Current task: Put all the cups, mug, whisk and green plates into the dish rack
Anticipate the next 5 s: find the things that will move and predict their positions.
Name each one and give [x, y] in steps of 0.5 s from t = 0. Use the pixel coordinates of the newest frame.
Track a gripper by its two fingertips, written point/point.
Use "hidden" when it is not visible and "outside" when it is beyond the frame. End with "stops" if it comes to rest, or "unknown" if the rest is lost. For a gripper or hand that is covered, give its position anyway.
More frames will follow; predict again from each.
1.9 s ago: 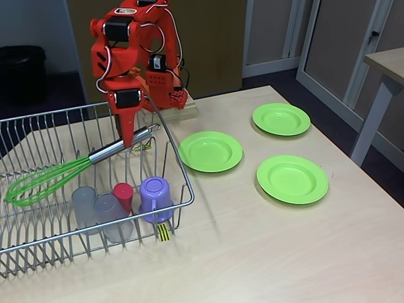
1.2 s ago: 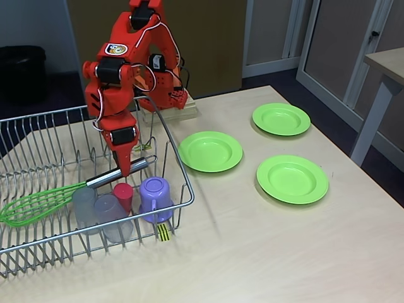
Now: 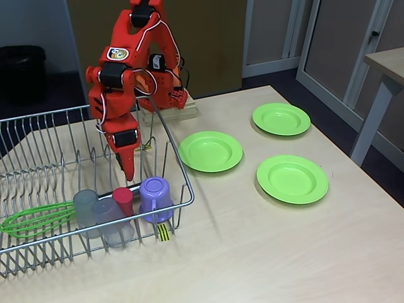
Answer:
green plate: [210, 151] [210, 151] [210, 151] [210, 151] [209, 151] [208, 150] [214, 150] [228, 146] [245, 124] [237, 90] [121, 109]
gripper: [123, 172]/[126, 179] [136, 141]/[140, 145] [200, 120]/[204, 123] [216, 144]/[222, 153] [212, 160]/[219, 171] [211, 168]/[216, 178] [217, 166]/[218, 169] [237, 141]/[237, 141] [251, 105]/[251, 105] [241, 59]/[241, 59] [123, 75]/[123, 75]

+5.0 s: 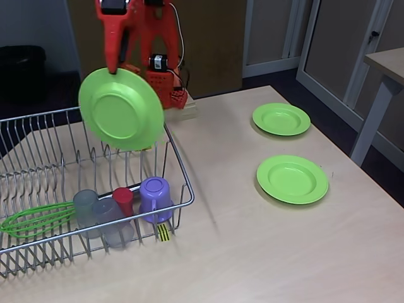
green plate: [121, 109] [78, 122] [62, 131] [63, 129] [68, 126] [71, 143] [74, 159] [75, 160] [76, 157] [77, 159] [78, 162]
translucent grey-blue cup: [89, 213] [89, 213] [89, 213] [89, 213] [88, 215] [87, 218] [85, 222] [83, 223] [80, 223] stops
gripper: [123, 75]/[123, 75] [61, 92]/[61, 92] [61, 110]/[61, 110] [55, 94]/[55, 93] [62, 94]/[61, 94] [64, 101]/[64, 101] [65, 118]/[65, 118] [83, 142]/[83, 142] [80, 133]/[79, 133] [78, 135]/[77, 134] [83, 131]/[77, 131]

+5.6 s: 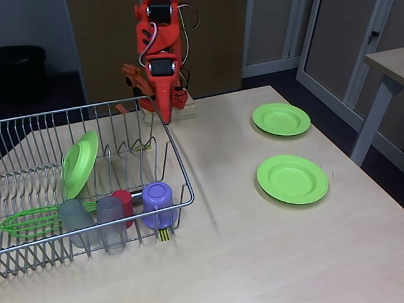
green plate: [292, 179] [292, 179] [292, 179] [292, 179] [293, 180] [294, 180] [296, 174] [300, 159] [292, 133] [232, 117] [162, 125]
gripper: [166, 125]/[164, 126] [247, 129]/[250, 130] [266, 145]/[281, 151] [272, 157]/[288, 164] [273, 162]/[286, 169] [275, 167]/[276, 168] [280, 160]/[281, 161] [299, 135]/[299, 135] [301, 113]/[301, 113] [243, 66]/[243, 66] [163, 97]/[163, 97]

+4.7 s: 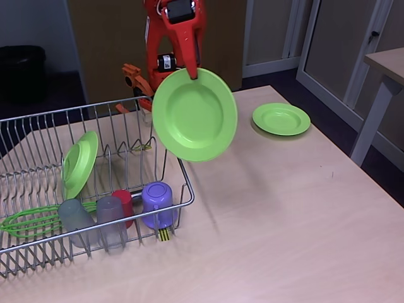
green plate: [194, 115] [141, 132] [127, 138] [115, 145] [111, 156] [109, 154] [105, 150] [104, 152] [104, 151] [104, 149] [100, 157]
gripper: [202, 79]/[202, 79] [147, 104]/[147, 104] [124, 109]/[124, 109] [118, 118]/[118, 118] [111, 128]/[111, 128] [106, 125]/[106, 125] [106, 123]/[106, 123] [111, 128]/[110, 128] [116, 128]/[109, 129] [115, 110]/[109, 110] [130, 109]/[126, 108]

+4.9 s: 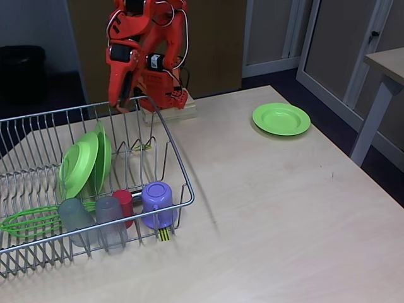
green plate: [282, 119] [282, 119] [282, 119] [282, 119] [282, 119] [283, 120] [282, 121] [285, 127] [275, 107] [229, 95] [152, 110]
gripper: [120, 112]/[114, 111] [206, 110]/[205, 110] [280, 115]/[280, 116] [292, 122]/[293, 134] [291, 126]/[290, 138] [288, 132]/[288, 135] [289, 126]/[290, 128] [296, 112]/[296, 112] [281, 83]/[281, 83] [226, 60]/[226, 60] [139, 79]/[139, 79]

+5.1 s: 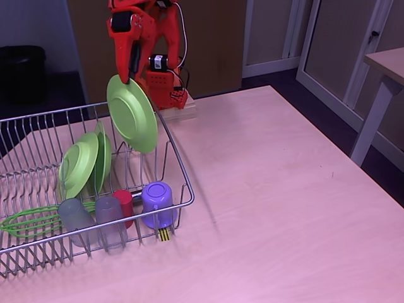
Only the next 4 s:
green plate: [132, 114] [129, 126] [125, 138] [125, 151] [125, 155] stops
gripper: [131, 84]/[131, 84] [119, 98]/[119, 98] [126, 110]/[126, 110] [132, 125]/[132, 125] [137, 126]/[133, 125] [162, 116]/[159, 115] [205, 113]/[205, 113] [222, 125]/[222, 125] [211, 132]/[211, 132]

